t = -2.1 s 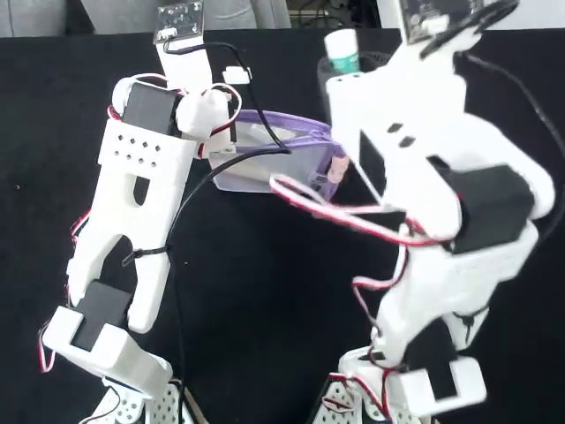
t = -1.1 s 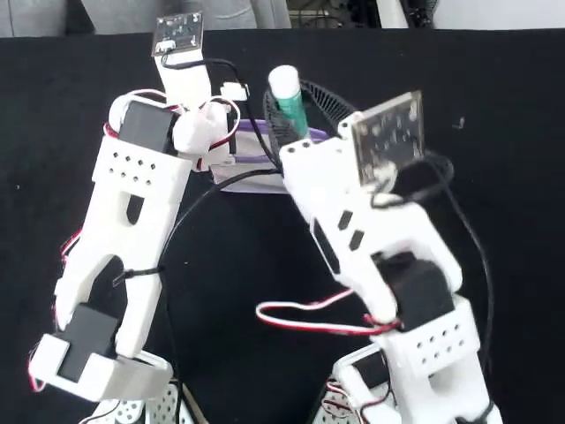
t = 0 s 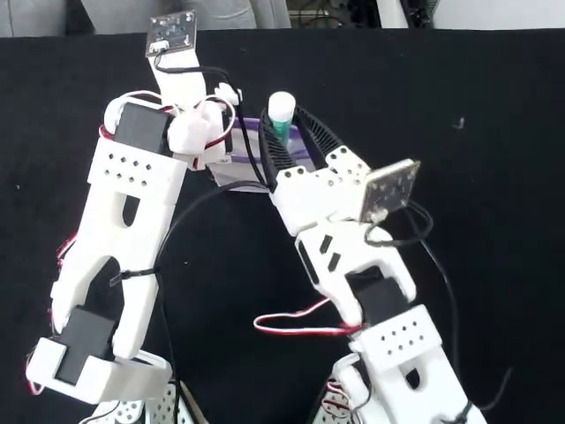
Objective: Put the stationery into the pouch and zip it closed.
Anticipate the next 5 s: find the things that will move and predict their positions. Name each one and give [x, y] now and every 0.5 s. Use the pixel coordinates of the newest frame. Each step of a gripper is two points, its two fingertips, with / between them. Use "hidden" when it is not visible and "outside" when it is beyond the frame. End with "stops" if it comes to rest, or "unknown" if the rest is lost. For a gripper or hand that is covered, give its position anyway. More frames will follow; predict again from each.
purple mesh zipper pouch: [267, 155] [263, 150] [266, 152] [217, 131] [143, 120] [110, 120] [104, 118] stops
green and white glue stick: [281, 121] [275, 103] hidden [200, 110] [159, 109] [126, 108] [120, 108] stops
left gripper: [207, 155]/[212, 155] [204, 152]/[209, 152] [202, 151]/[208, 151] [154, 140]/[160, 139] [87, 134]/[92, 133] [56, 134]/[62, 132] [51, 133]/[56, 132] stops
right gripper: [264, 110]/[292, 105] [259, 94]/[286, 91] [272, 97]/[325, 89] [332, 72]/[389, 76] [332, 81]/[380, 84] [292, 121]/[330, 113] [273, 145]/[306, 130] [271, 147]/[303, 130] [267, 150]/[297, 130] [254, 154]/[282, 131] [249, 150]/[275, 129]

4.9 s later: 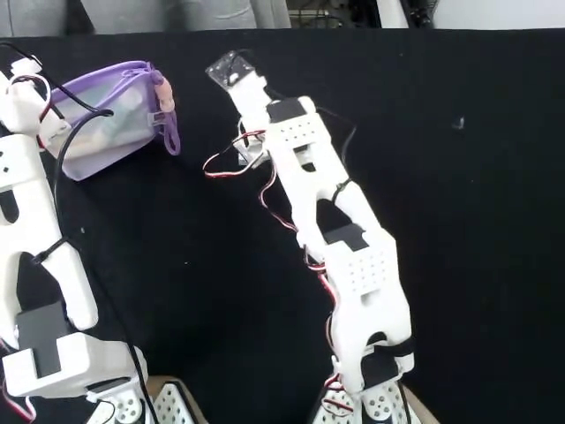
purple mesh zipper pouch: [103, 118] [103, 118] [111, 118] [156, 117] [218, 120] [225, 130] [231, 141] stops
green and white glue stick: [120, 108] [120, 108] [127, 108] [173, 111] [236, 118] [243, 128] [249, 139] [249, 139] [249, 139] [247, 139] hidden
white eraser with barcode sleeve: hidden hidden hidden hidden hidden hidden [365, 37] [305, 62] [277, 78] [257, 75] [215, 86]
left gripper: [50, 133]/[56, 132] [50, 133]/[56, 132] [57, 132]/[62, 130] [98, 127]/[103, 125] [154, 127]/[160, 126] [163, 134]/[168, 133] [171, 141]/[177, 140] stops
right gripper: [250, 150]/[276, 129] [245, 150]/[268, 131] [251, 141]/[265, 130] [278, 111]/[293, 103] [337, 77]/[353, 73] [348, 62]/[365, 58] [358, 48]/[378, 42] [299, 72]/[320, 64] [269, 91]/[290, 81] [246, 95]/[269, 81] [203, 95]/[224, 78]

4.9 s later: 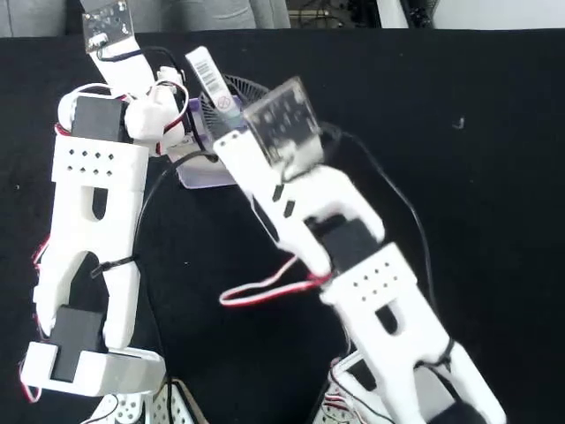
white eraser with barcode sleeve: [214, 84] [219, 93] [215, 92] [215, 91] [217, 97] [221, 114] [222, 115] [222, 112] [218, 109] [215, 106] [225, 118]
right gripper: [201, 93]/[222, 76] [209, 102]/[231, 87] [206, 101]/[227, 85] [206, 100]/[228, 84] [208, 104]/[229, 89] [213, 121]/[233, 106] [214, 124]/[236, 105] [214, 123]/[238, 98] [210, 120]/[233, 92] [206, 117]/[227, 87] [202, 105]/[225, 79]

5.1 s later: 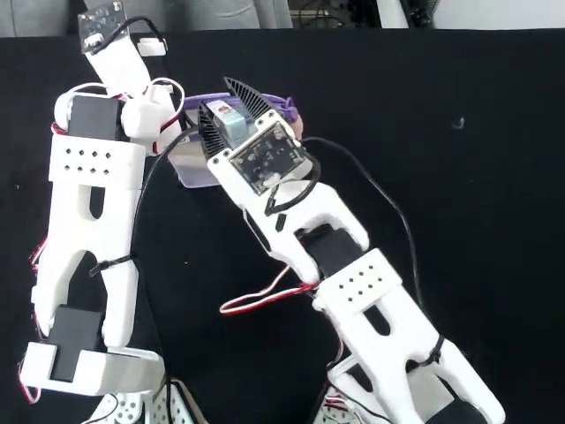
white eraser with barcode sleeve: [228, 121] [242, 116] [240, 115] [237, 116] [234, 116] [230, 117] [228, 116] [227, 115] hidden hidden hidden
right gripper: [201, 102]/[224, 77] [216, 72]/[245, 49] [228, 81]/[255, 58] [238, 114]/[267, 91] [230, 116]/[258, 95] [220, 117]/[249, 102] [213, 114]/[243, 100] [210, 110]/[240, 99] [212, 116]/[240, 102] [214, 121]/[240, 106] [236, 124]/[263, 108]

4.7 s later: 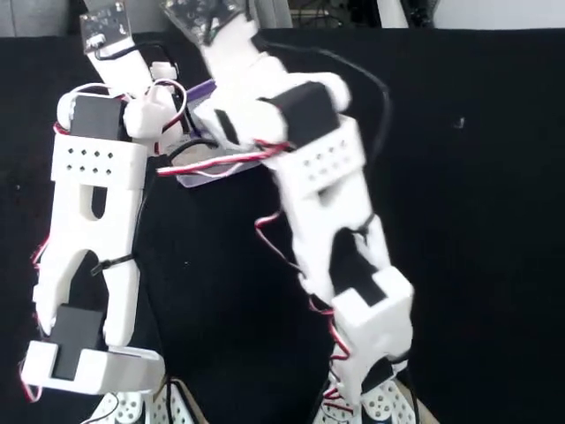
right gripper: [215, 124]/[240, 108] [250, 124]/[278, 108] [286, 124]/[316, 108] [285, 126]/[319, 107] [276, 130]/[313, 106] [266, 133]/[308, 105] [266, 137]/[302, 109] [269, 141]/[296, 114] [271, 142]/[291, 121] [273, 142]/[286, 129] [273, 139]/[284, 129]

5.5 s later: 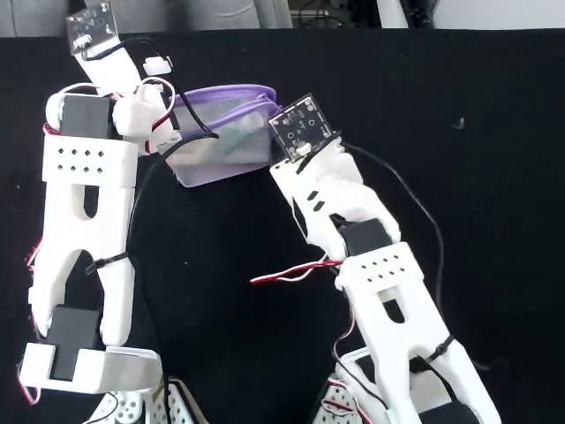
purple mesh zipper pouch: [222, 134] [216, 138] [209, 138] [205, 133] [201, 136] [193, 143] [178, 154] [174, 156] [180, 154] [201, 155] [213, 157]
white eraser with barcode sleeve: [242, 140] [232, 150] [224, 156] [219, 151] [214, 156] [213, 159] hidden hidden hidden hidden hidden
left gripper: [163, 139]/[169, 138] [141, 119]/[157, 109] [114, 102]/[142, 79] [101, 117]/[150, 83] [137, 158]/[200, 142] [167, 178]/[225, 181] [169, 172]/[220, 184] [156, 167]/[194, 171] [156, 167]/[176, 164] [173, 172]/[192, 172] [187, 175]/[206, 178]
right gripper: [273, 137]/[282, 128] [262, 129]/[273, 120] [252, 117]/[262, 109] [236, 104]/[246, 96] [224, 103]/[233, 95] [209, 118]/[218, 110] [184, 147]/[194, 139] [178, 156]/[188, 148] [187, 144]/[197, 136] [228, 101]/[238, 93] [277, 72]/[296, 62]

